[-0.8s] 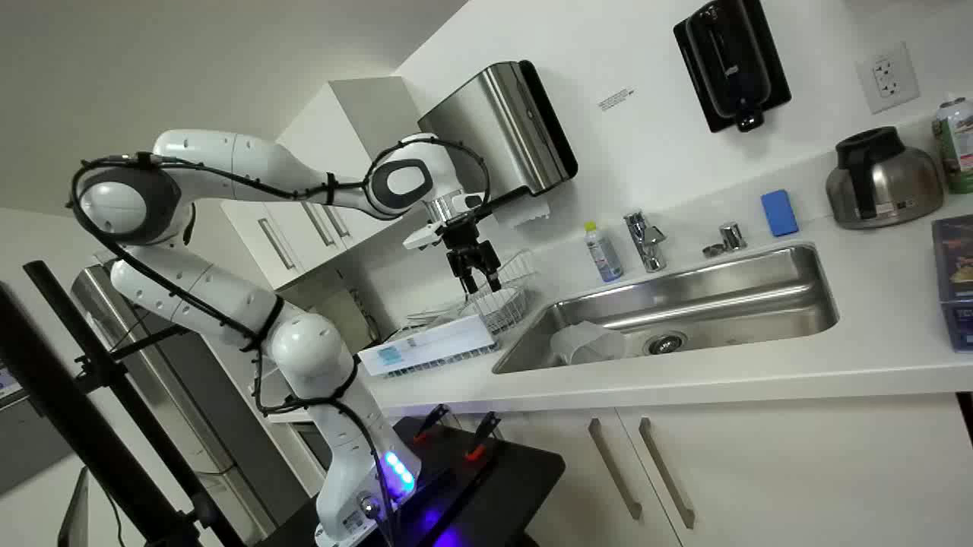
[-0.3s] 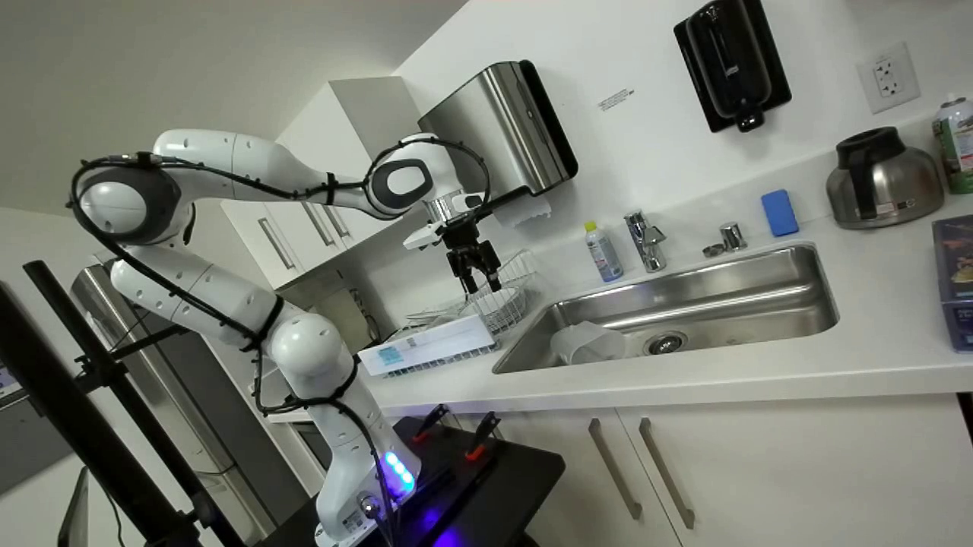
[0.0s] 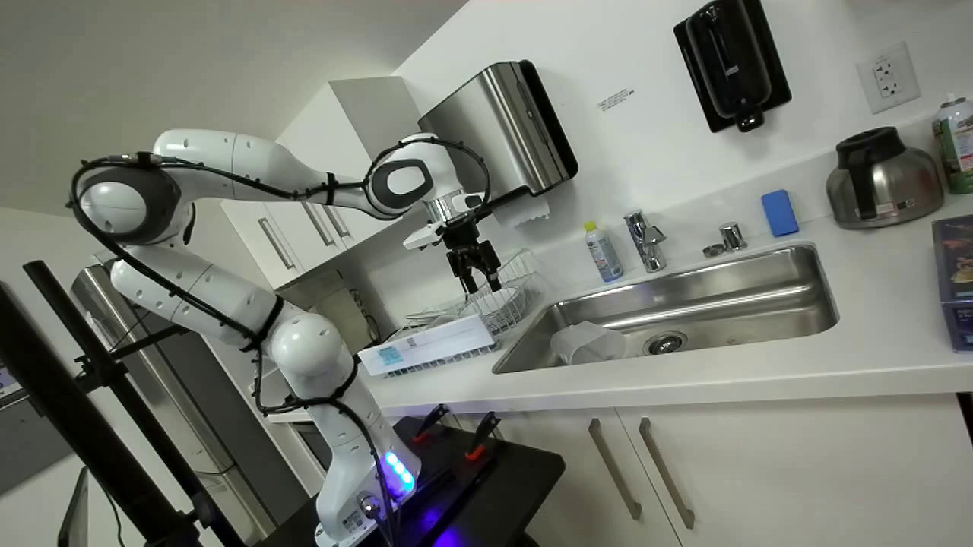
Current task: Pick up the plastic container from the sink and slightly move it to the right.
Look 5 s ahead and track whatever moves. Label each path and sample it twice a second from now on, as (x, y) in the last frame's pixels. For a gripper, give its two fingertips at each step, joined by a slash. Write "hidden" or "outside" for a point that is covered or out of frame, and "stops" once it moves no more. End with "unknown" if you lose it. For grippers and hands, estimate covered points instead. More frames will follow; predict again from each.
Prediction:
gripper: (498, 289)/(476, 292) (503, 292)/(480, 294) (553, 312)/(529, 308) (558, 313)/(533, 309) (569, 317)/(544, 313) (591, 333)/(563, 324) (597, 341)/(569, 328) (593, 347)/(568, 329) (593, 356)/(572, 333) (586, 347)/(573, 331) (579, 336)/(576, 333)

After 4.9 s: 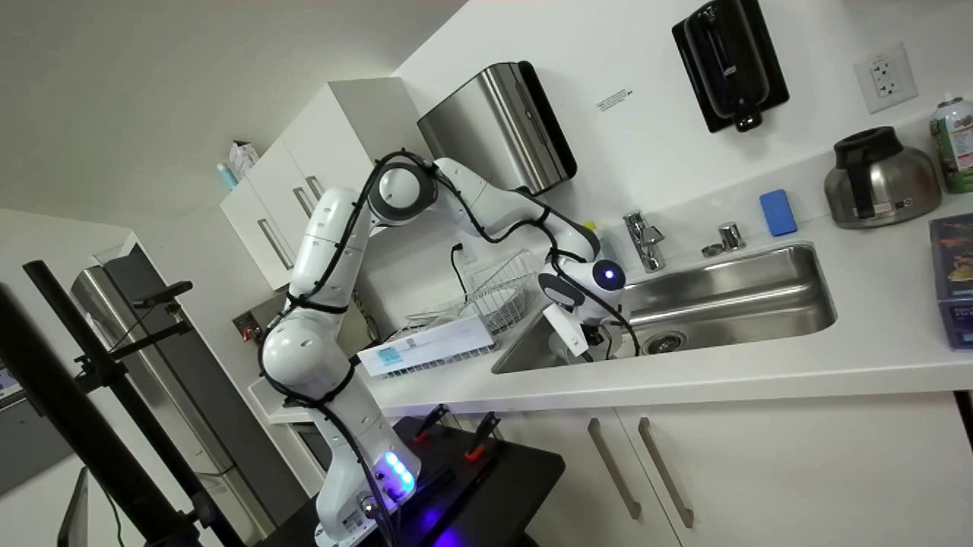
translucent plastic container: (588, 345) (597, 327) (607, 310) (643, 302) (672, 295) (697, 301) (720, 308) (733, 314) stops
gripper: (580, 338)/(577, 334) (579, 328)/(577, 326) (592, 309)/(591, 306) (623, 298)/(622, 295) (646, 287)/(644, 284) (671, 297)/(670, 293) (706, 297)/(705, 294) (718, 306)/(711, 292) (713, 329)/(698, 296) (704, 319)/(685, 286) (660, 299)/(630, 274)

